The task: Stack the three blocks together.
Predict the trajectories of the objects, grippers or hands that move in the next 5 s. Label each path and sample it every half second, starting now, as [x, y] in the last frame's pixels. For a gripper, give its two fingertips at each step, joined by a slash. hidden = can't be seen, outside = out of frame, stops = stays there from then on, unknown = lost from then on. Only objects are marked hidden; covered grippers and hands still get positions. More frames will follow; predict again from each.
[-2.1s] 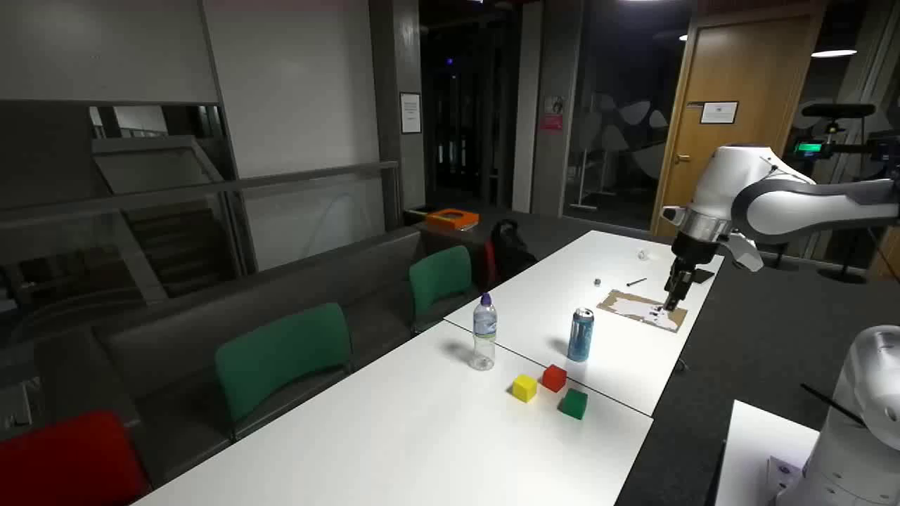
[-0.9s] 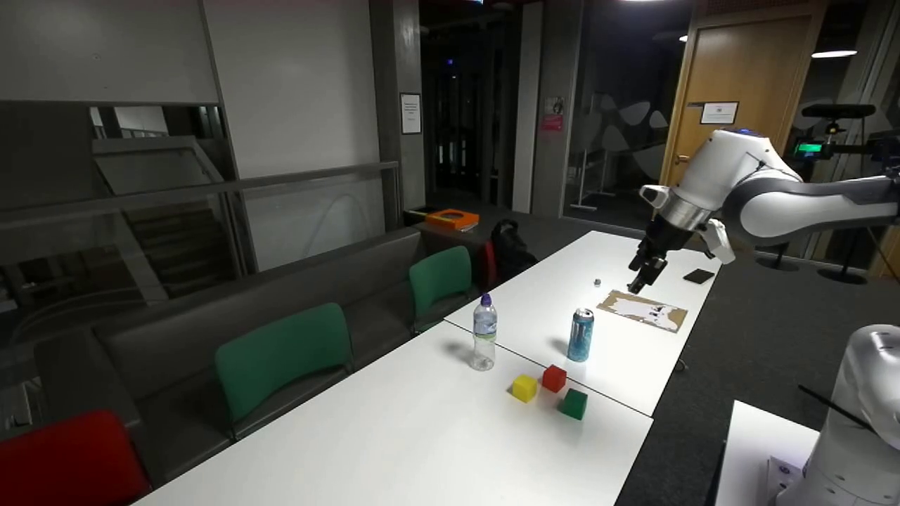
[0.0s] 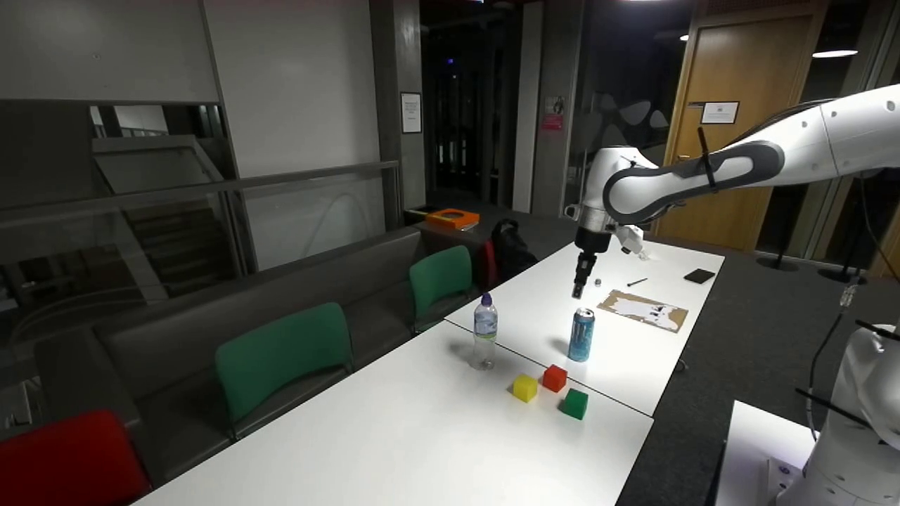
gripper: [581, 284]/[576, 297] [581, 281]/[576, 294] [581, 281]/[576, 294] [581, 281]/[576, 294] [581, 281]/[576, 294] [581, 281]/[576, 294] [576, 285]/[569, 296] [568, 299]/[560, 310] [559, 306]/[549, 316] [548, 319]/[538, 329] [550, 334]/[540, 343]

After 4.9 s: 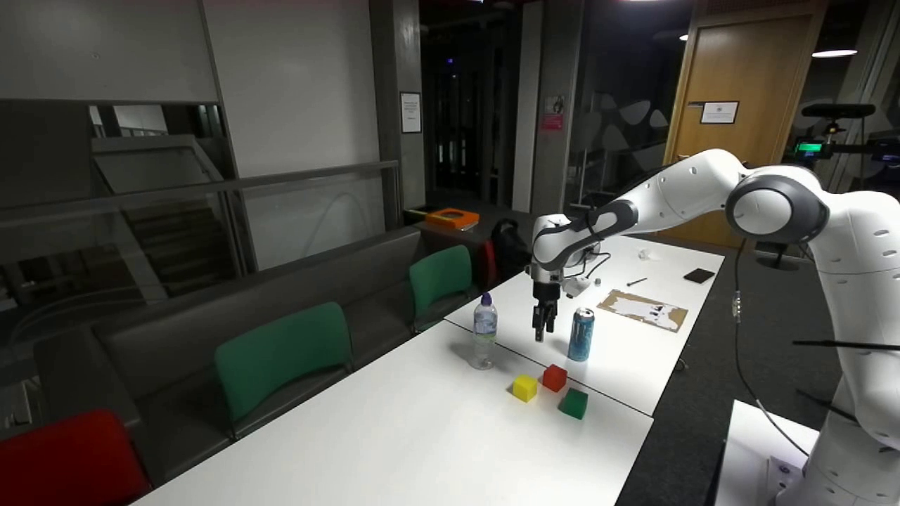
gripper: [550, 333]/[540, 342] [555, 349]/[544, 357] [563, 363]/[551, 371] [565, 358]/[549, 366] [565, 359]/[549, 366] [563, 359]/[544, 367] [564, 365]/[545, 375] [565, 369]/[546, 380] [561, 372]/[546, 381] stops

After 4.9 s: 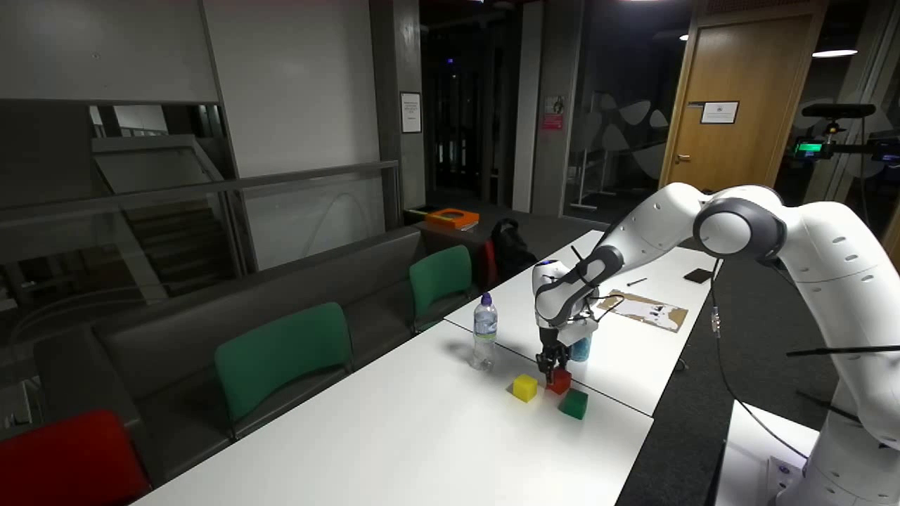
red block: [558, 381] [559, 375] [561, 367] [568, 367] [572, 367] [573, 370] [576, 374] [577, 378] [577, 384] stops
gripper: [562, 376]/[552, 383] [564, 372]/[554, 379] [565, 362]/[554, 370] [572, 363]/[561, 370] [575, 362]/[565, 370] [575, 364]/[567, 372] [580, 369]/[574, 379] [577, 372]/[571, 382] [578, 377]/[573, 387] stops

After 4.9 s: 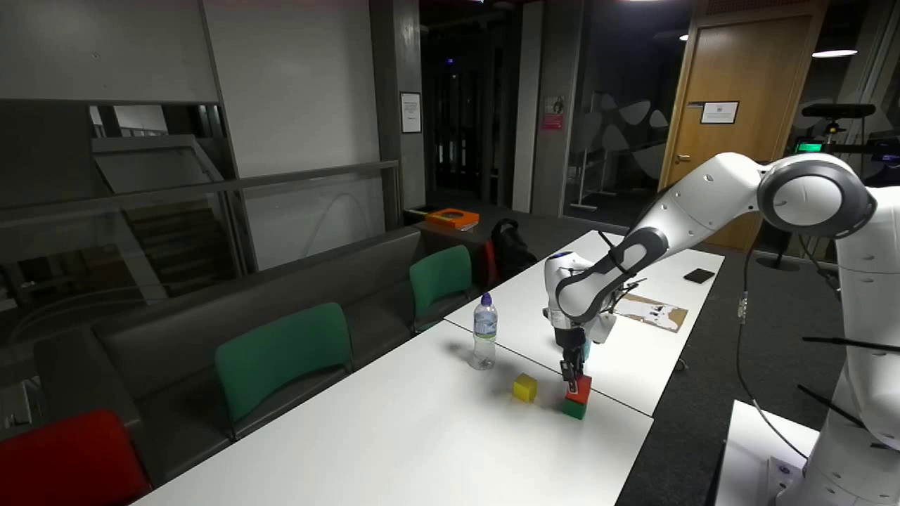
gripper: [580, 382]/[574, 392] [579, 383]/[574, 393] [579, 385]/[574, 395] [580, 387]/[575, 397] [581, 387]/[575, 398] [582, 382]/[574, 398] [581, 379]/[573, 395] [578, 366]/[570, 382] [560, 346]/[551, 362] [546, 343]/[540, 360] [540, 348]/[538, 367]

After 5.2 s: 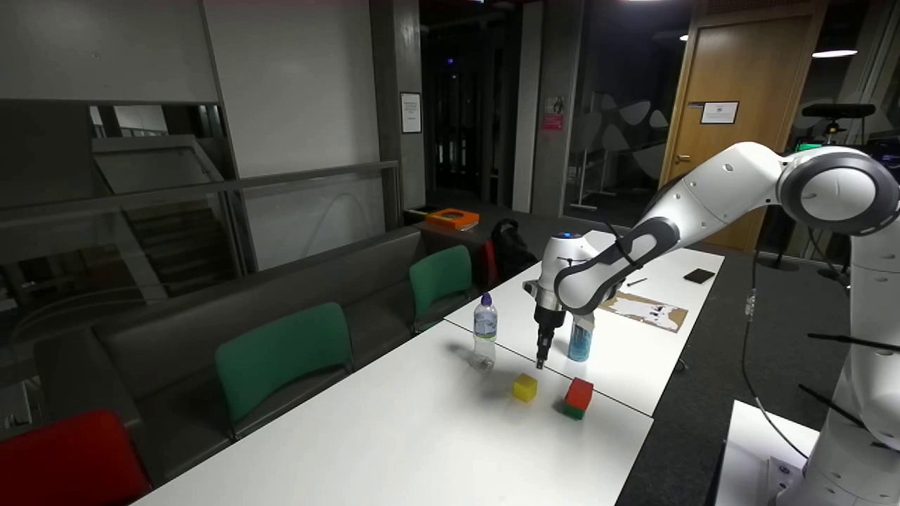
gripper: [541, 349]/[538, 368] [540, 348]/[538, 367] [530, 346]/[526, 365] [519, 350]/[515, 368] [514, 356]/[509, 374] [520, 365]/[514, 383] [524, 370]/[519, 387] stops

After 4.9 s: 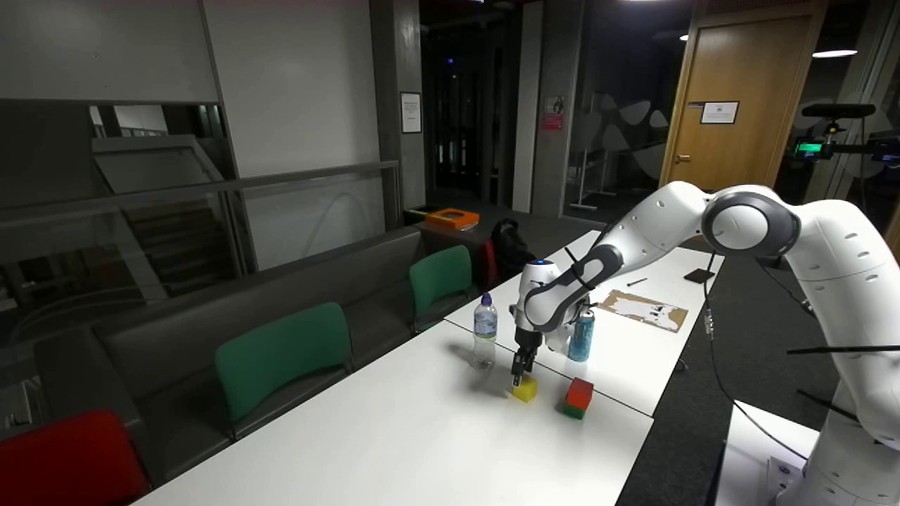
yellow block: [525, 388] [525, 388] [525, 388] [526, 389] [524, 390] [524, 389] [526, 386] [531, 379] [536, 373] [537, 368] [539, 364]
gripper: [527, 371]/[517, 386] [526, 372]/[516, 386] [526, 374]/[516, 388] [528, 379]/[518, 394] [524, 384]/[518, 393] [524, 385]/[518, 393] [527, 380]/[520, 389] [532, 372]/[525, 381] [540, 364]/[532, 372] stops

